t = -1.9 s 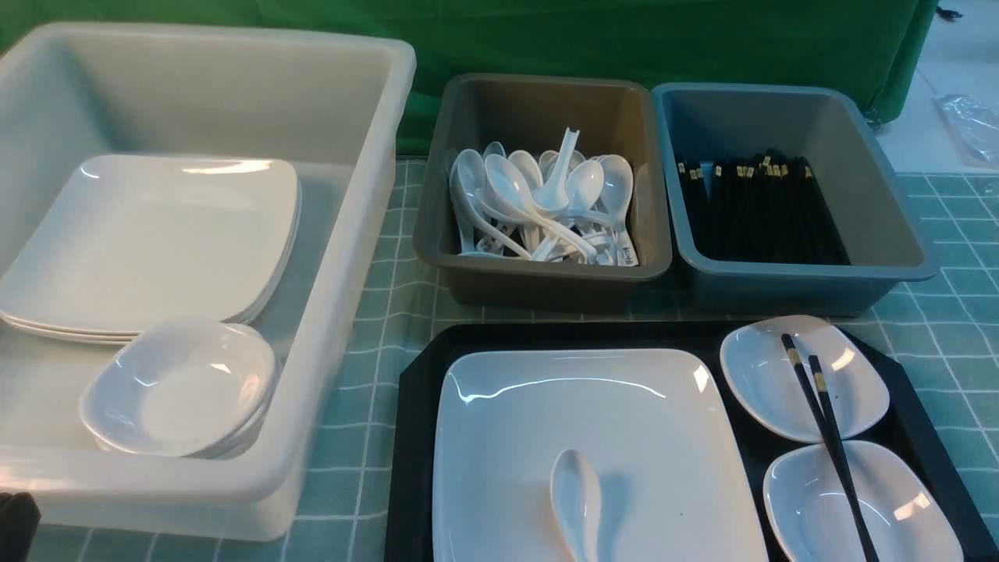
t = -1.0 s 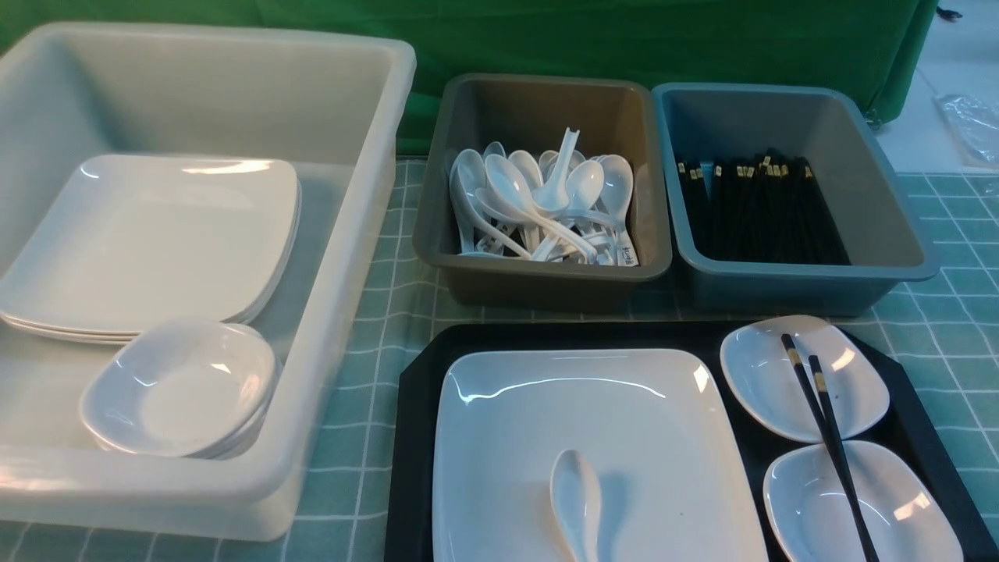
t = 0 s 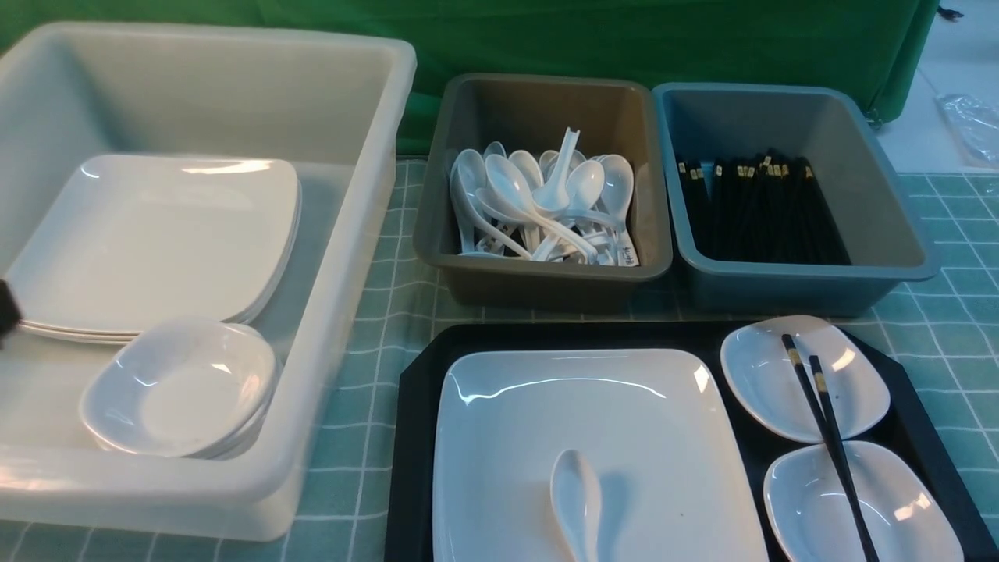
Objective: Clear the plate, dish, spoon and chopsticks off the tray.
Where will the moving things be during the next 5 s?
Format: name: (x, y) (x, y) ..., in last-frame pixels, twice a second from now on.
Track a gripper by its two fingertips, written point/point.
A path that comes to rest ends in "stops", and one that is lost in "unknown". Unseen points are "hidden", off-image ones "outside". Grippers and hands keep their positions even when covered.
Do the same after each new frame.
pair of black chopsticks: (838, 454) (838, 454) (838, 454) (838, 454) (882, 454) (889, 285) (842, 166) (773, 163) (758, 204) (754, 215) (754, 215)
robot's left gripper: (7, 313)/(10, 312) (219, 448)/(219, 448) (212, 463)/(212, 463) (207, 464)/(207, 464) (206, 461)/(206, 461) (208, 455)/(209, 455) (228, 437)/(230, 437) (244, 432)/(245, 432) (380, 450)/(380, 450) (556, 558)/outside outside
robot's right gripper: outside (938, 390)/(944, 390) (790, 378)/(842, 374) (784, 399)/(819, 397) (810, 387)/(818, 387) (813, 209)/(821, 210) (806, 15)/(813, 16) (781, 60)/(800, 65) (845, 63)/(849, 63) outside outside

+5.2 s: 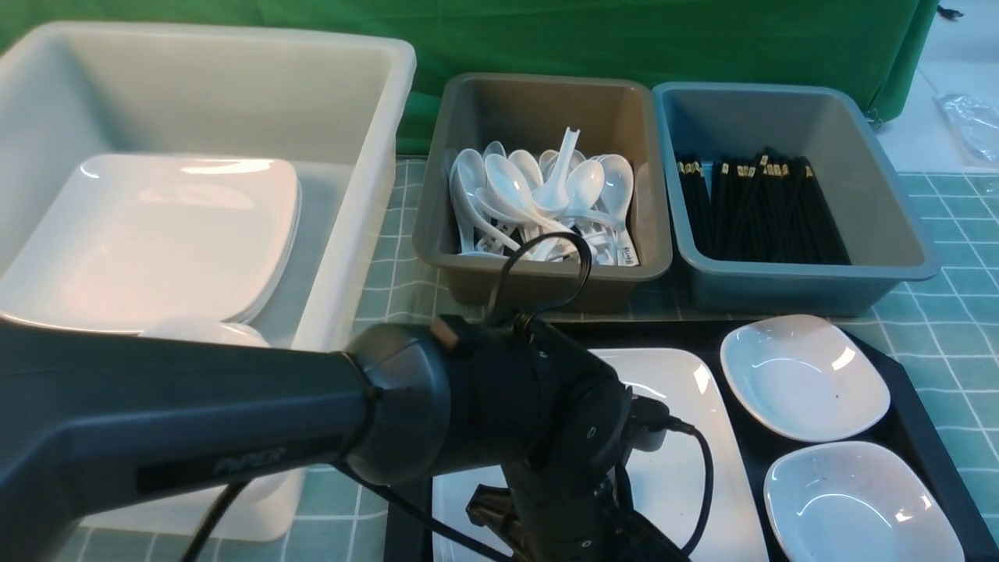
small white dish: (863, 514) (863, 514) (863, 514) (863, 514) (863, 514) (863, 514) (871, 515) (863, 409) (457, 144) (332, 252) (206, 361)
robot's left gripper: outside (600, 408)/(604, 410) (544, 157)/(550, 157) (496, 172)/(541, 177) (467, 233)/(468, 233) (370, 344)/(371, 344) (241, 315)/(243, 315) (164, 289)/(166, 288) outside outside outside
robot's right gripper: outside outside outside outside (862, 475)/(890, 464) outside/(852, 552) outside (828, 392)/(836, 386) (444, 178)/(451, 171) (145, 308)/(151, 300) (138, 377)/(167, 338)

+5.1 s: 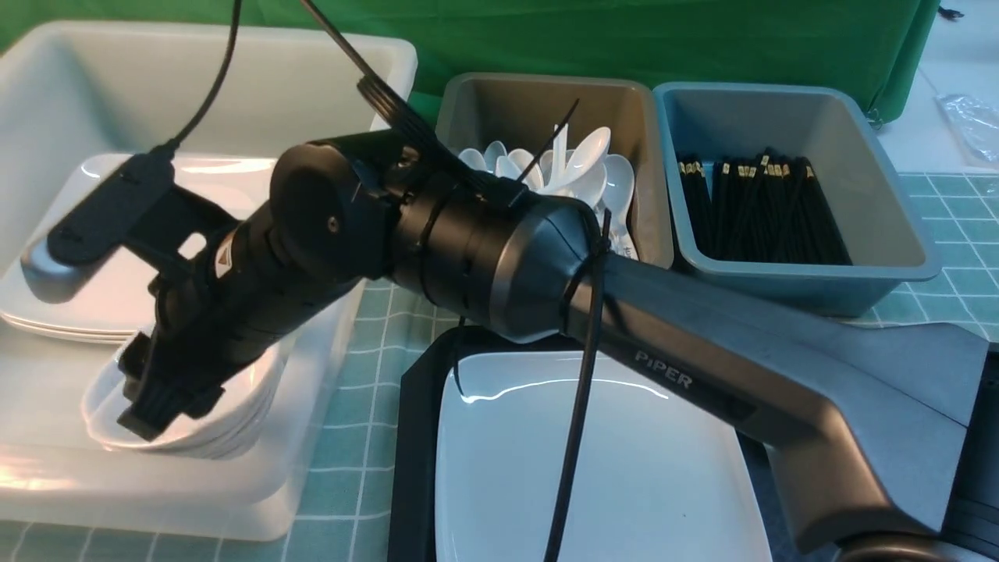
small white dish: hidden (805, 378) (805, 378) (805, 378) (816, 376) (732, 244) (434, 196) (192, 274) (176, 348) (171, 372) (176, 373)
robot's left gripper: outside outside (106, 254)/(108, 254) (91, 255)/(93, 256) (90, 255)/(92, 256) (87, 238)/(89, 238) (53, 182)/(55, 182) (2, 146)/(4, 145) outside outside (234, 254)/(235, 254)
robot's right gripper: (137, 390)/(175, 340) (393, 218)/(402, 205) (855, 293)/(872, 282) (761, 434)/(812, 397) (761, 428)/(780, 413) (754, 289)/(761, 284) (335, 171)/(343, 164) (171, 328)/(177, 320) (159, 371)/(174, 349) (221, 363)/(261, 304) (812, 264)/(815, 262)

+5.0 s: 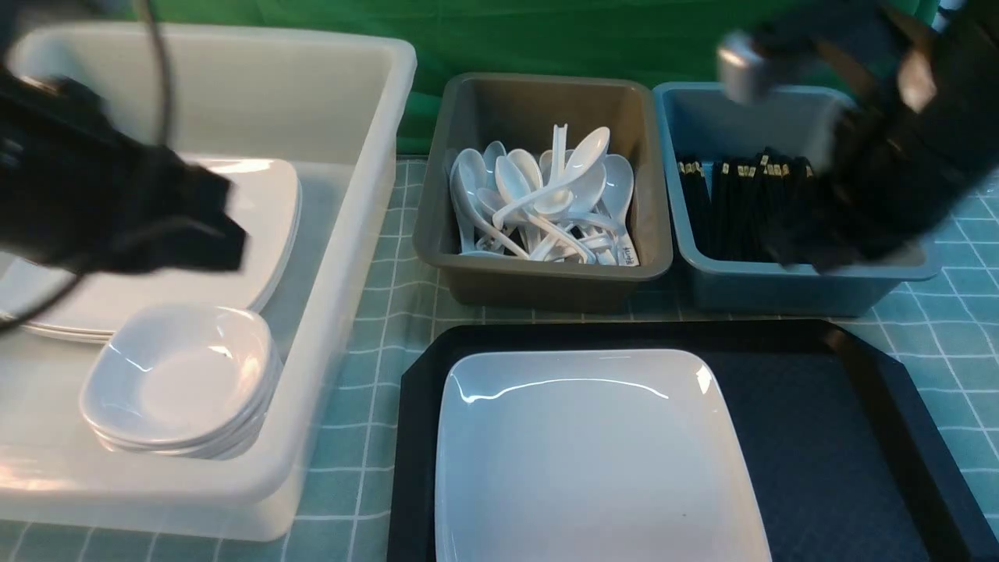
large white square plate: (595, 481) (595, 481) (592, 482) (644, 483) (699, 489) (713, 492) (718, 494) (719, 482) (716, 460) (640, 388) (546, 303)
robot's left gripper: (234, 254)/(235, 254) (433, 408)/(434, 408) (453, 393)/(454, 394) (456, 401)/(457, 401) (498, 407)/(499, 408) (541, 394)/(593, 414) (551, 422)/(605, 441) (578, 430)/(598, 435) (594, 360)/(598, 361) (527, 270)/(530, 271) (420, 164)/(424, 164)
robot's right gripper: (812, 264)/(815, 262) (775, 540)/(830, 539) (756, 560)/(789, 560) (796, 537)/(807, 537) (894, 559)/(936, 560) (952, 473)/outside (965, 457)/outside (965, 450)/outside (965, 450)/outside (965, 450)/outside (965, 438)/outside

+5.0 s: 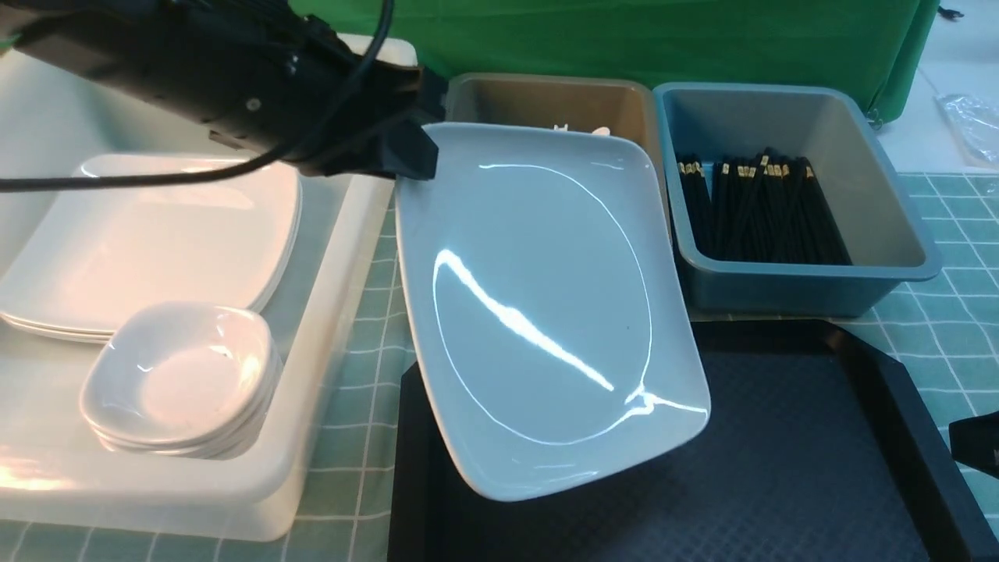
large white square plate: (546, 303) (497, 203) (310, 120) (87, 86) (97, 183) (128, 207) (145, 222) (159, 234) stops
robot's left gripper: (420, 164)/(424, 164) (395, 109)/(399, 108) outside outside outside outside outside/(11, 235) outside/(8, 240) (146, 107)/(147, 106) (276, 119)/(276, 119) (111, 390)/(113, 391)
robot's right gripper: (965, 438)/outside (965, 438)/outside (965, 439)/outside (965, 439)/outside (965, 439)/outside (965, 438)/outside (965, 436)/outside (965, 436)/outside outside outside outside

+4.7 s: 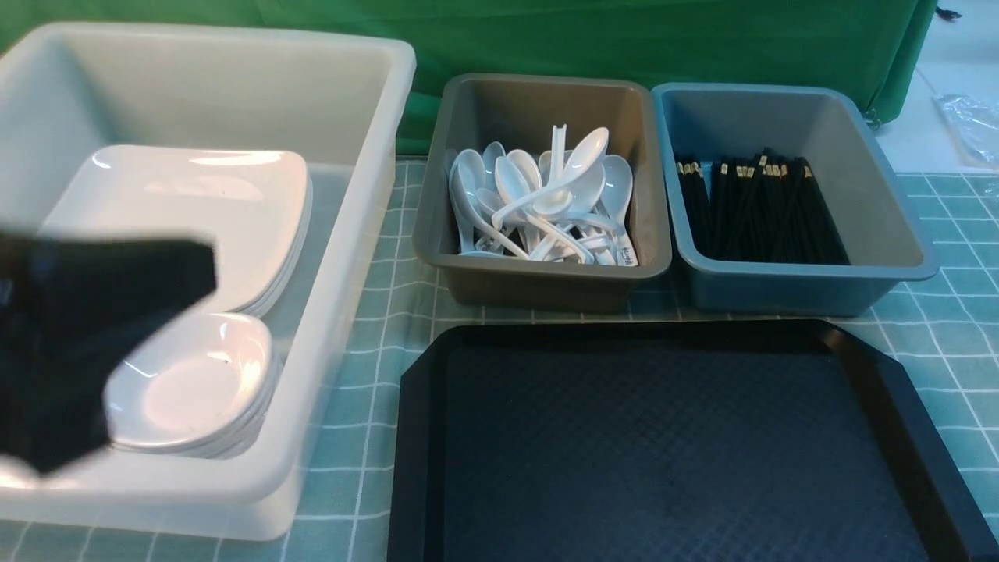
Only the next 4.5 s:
robot's left gripper: (202, 267)/(202, 267) (90, 377)/(92, 378) (95, 384)/(97, 385) (2, 442)/(4, 442) (25, 510)/(27, 510) stops

